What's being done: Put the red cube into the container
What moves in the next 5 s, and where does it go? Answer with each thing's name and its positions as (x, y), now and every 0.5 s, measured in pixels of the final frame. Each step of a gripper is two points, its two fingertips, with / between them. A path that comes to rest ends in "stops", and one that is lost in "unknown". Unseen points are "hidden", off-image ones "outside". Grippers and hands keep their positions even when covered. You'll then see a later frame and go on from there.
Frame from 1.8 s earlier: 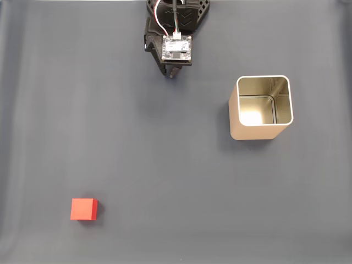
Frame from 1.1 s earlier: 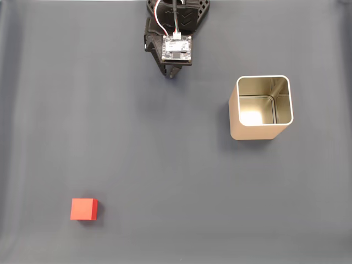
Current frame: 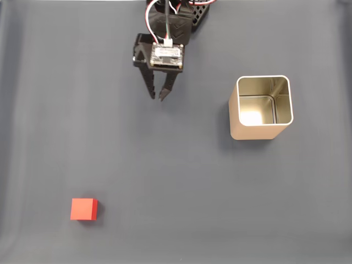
red cube: (84, 209) (84, 209) (84, 209) (84, 209) (84, 209) (84, 209) (84, 209) (84, 209) (84, 206) (105, 192) (174, 147)
black robot gripper: (153, 98)/(161, 101) (111, 117)/(119, 121) (65, 148)/(108, 161) (55, 174)/(116, 185) (58, 193)/(120, 202) (62, 208)/(122, 216) (64, 209)/(117, 219) (68, 210)/(103, 220) (69, 208)/(97, 217) (90, 193)/(117, 202) (159, 151)/(188, 150)

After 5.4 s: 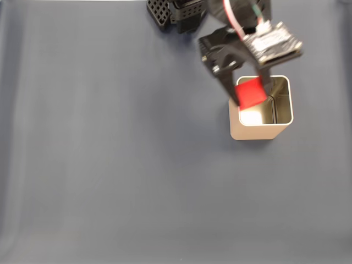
red cube: (251, 93) (268, 81) (267, 86) (263, 98) (261, 112) (265, 114) stops
black robot gripper: (239, 106)/(267, 88) (257, 94)/(283, 80) (257, 99)/(283, 85) (257, 104)/(287, 89) (259, 107)/(300, 83) (261, 109)/(314, 74) (245, 109)/(291, 80) (204, 105)/(233, 90) (163, 100)/(174, 100) (158, 92)/(165, 94) (163, 83)/(169, 85)

